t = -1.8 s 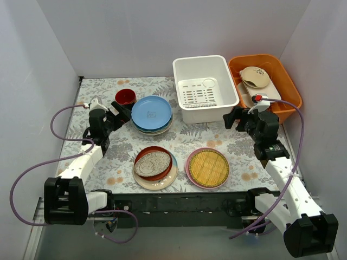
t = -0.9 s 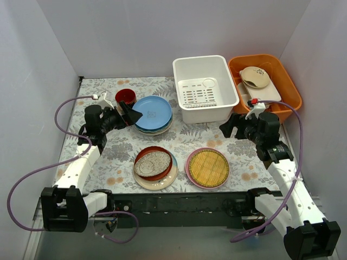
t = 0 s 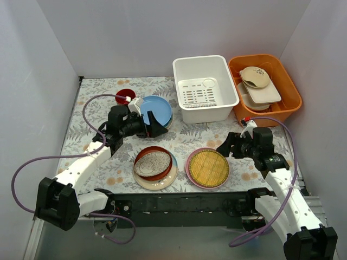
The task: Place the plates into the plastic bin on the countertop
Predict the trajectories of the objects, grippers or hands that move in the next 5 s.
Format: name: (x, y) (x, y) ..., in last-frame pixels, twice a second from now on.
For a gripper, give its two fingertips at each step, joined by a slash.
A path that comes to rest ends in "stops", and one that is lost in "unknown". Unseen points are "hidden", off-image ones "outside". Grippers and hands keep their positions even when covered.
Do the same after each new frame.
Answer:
yellow woven plate: (209, 168) (209, 168) (209, 168) (209, 168) (209, 168) (209, 168) (209, 164) (210, 160) (213, 162) (215, 164) (217, 166)
robot's left gripper: (155, 130)/(167, 130) (177, 143)/(190, 146) (188, 154)/(201, 159) (188, 158)/(201, 162) (190, 159)/(203, 164) (191, 159)/(204, 163) (192, 159)/(204, 162) (193, 163)/(203, 165) (198, 165)/(207, 167) (200, 165)/(209, 167) (200, 164)/(212, 167)
robot's right gripper: (217, 149)/(228, 149) (218, 154)/(226, 155) (223, 159)/(229, 160) (223, 161)/(229, 163) (222, 166)/(228, 168) (222, 166)/(228, 168) (222, 163)/(228, 164) (219, 146)/(224, 147) (220, 164)/(225, 166) (222, 168)/(223, 169) (221, 167)/(222, 167)

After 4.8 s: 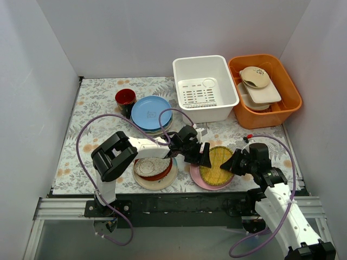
yellow woven plate: (217, 166) (217, 165) (216, 163) (216, 161) (216, 161) (215, 161) (214, 157) (213, 153) (210, 132) (205, 115) (203, 100)
robot's left gripper: (200, 164)/(211, 167) (200, 164)/(214, 168) (202, 155)/(217, 161) (186, 130)/(203, 138) (183, 139)/(200, 146) (181, 140)/(198, 147) (175, 138)/(193, 144) (166, 133)/(185, 137) (152, 129)/(170, 128) (152, 131)/(170, 131) (153, 134)/(170, 135)
robot's right gripper: (221, 167)/(222, 167) (221, 166)/(222, 166) (221, 163)/(221, 163) (221, 157)/(222, 157) (222, 161)/(222, 161) (220, 161)/(220, 161) (218, 156)/(218, 156) (217, 154)/(218, 154) (214, 131)/(214, 131) (209, 116)/(209, 116) (207, 101)/(208, 101)

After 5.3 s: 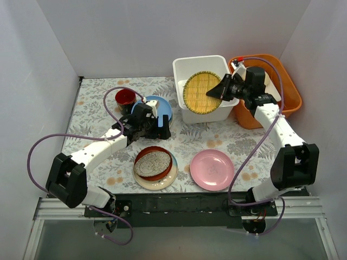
yellow woven plate: (203, 93) (202, 82) (201, 72) (200, 79) (198, 88) (196, 95) (196, 96) stops
robot's left gripper: (153, 133)/(170, 135) (153, 133)/(171, 135) (153, 133)/(170, 135) (154, 134)/(172, 135) (155, 136)/(172, 137) (155, 135)/(172, 136) (156, 135)/(173, 137) (156, 136)/(173, 138) (157, 137)/(174, 139) (159, 138)/(175, 139) (164, 138)/(179, 140)
robot's right gripper: (207, 93)/(208, 93) (207, 81)/(207, 81) (206, 72)/(206, 72) (205, 80)/(205, 81) (201, 89)/(201, 89) (200, 94)/(204, 95) (200, 95)/(208, 97) (196, 79)/(210, 80) (196, 69)/(210, 68) (198, 85)/(212, 85) (205, 105)/(219, 104)

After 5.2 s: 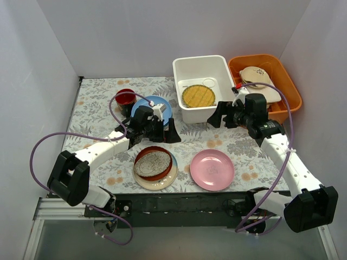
pink plate: (212, 170) (212, 170) (212, 170) (212, 170) (211, 170) (207, 171) (207, 172) (205, 171) (203, 169) (202, 159) (200, 159)
robot's left gripper: (166, 139)/(181, 140) (173, 146)/(187, 148) (179, 153)/(194, 155) (180, 159)/(195, 162) (185, 161)/(200, 164) (190, 164)/(201, 165) (190, 164)/(191, 164) (187, 163)/(188, 163) (185, 161)/(186, 161) (184, 153)/(185, 153) (181, 153)/(182, 153)
robot's right gripper: (208, 120)/(222, 119) (212, 138)/(226, 138) (219, 150)/(233, 153) (222, 155)/(235, 160) (219, 160)/(232, 164) (211, 166)/(224, 170) (213, 166)/(223, 170) (211, 165)/(221, 168) (208, 166)/(217, 169) (206, 163)/(213, 166) (208, 165)/(209, 165)

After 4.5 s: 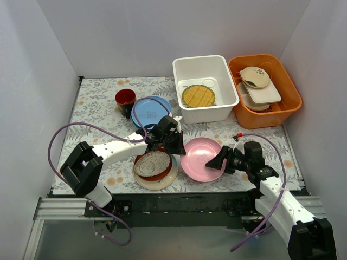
pink plate: (202, 159) (200, 159) (199, 159) (198, 158) (197, 156) (197, 157) (196, 155) (193, 137) (191, 111) (193, 93) (198, 78)
robot's left gripper: (184, 153)/(185, 153) (181, 153)/(182, 153) (181, 153)/(183, 153) (176, 152)/(193, 154) (174, 147)/(191, 149) (171, 145)/(189, 146) (161, 140)/(179, 140) (145, 139)/(162, 136) stops
robot's right gripper: (206, 164)/(213, 167) (208, 165)/(209, 165) (208, 164)/(209, 165) (207, 164)/(208, 165) (207, 160)/(208, 160) (207, 161)/(208, 161) (206, 158)/(207, 159) (203, 141)/(204, 141) (200, 115)/(201, 115) (204, 91)/(205, 91) (206, 83)/(207, 83)

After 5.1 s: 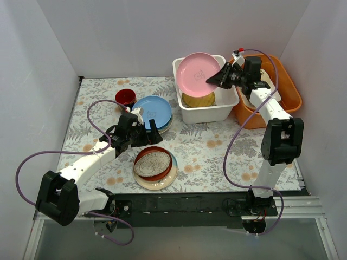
pink plate: (198, 75) (201, 72) (200, 81) (199, 86) (198, 90) (200, 92) stops
robot's left gripper: (146, 141)/(162, 139) (146, 142)/(163, 140) (147, 143)/(163, 140) (147, 143)/(163, 141) (147, 144)/(163, 142) (148, 144)/(164, 141) (148, 144)/(164, 141) (148, 144)/(164, 141) (145, 144)/(162, 141) (135, 140)/(151, 133) (134, 132)/(145, 124)
robot's right gripper: (207, 81)/(209, 81) (210, 79)/(211, 79) (209, 87)/(210, 88) (207, 91)/(208, 92) (207, 94)/(209, 95) (202, 92)/(214, 96) (206, 74)/(220, 77) (203, 81)/(217, 83) (191, 90)/(205, 90) (180, 106)/(193, 104) (180, 116)/(192, 114)

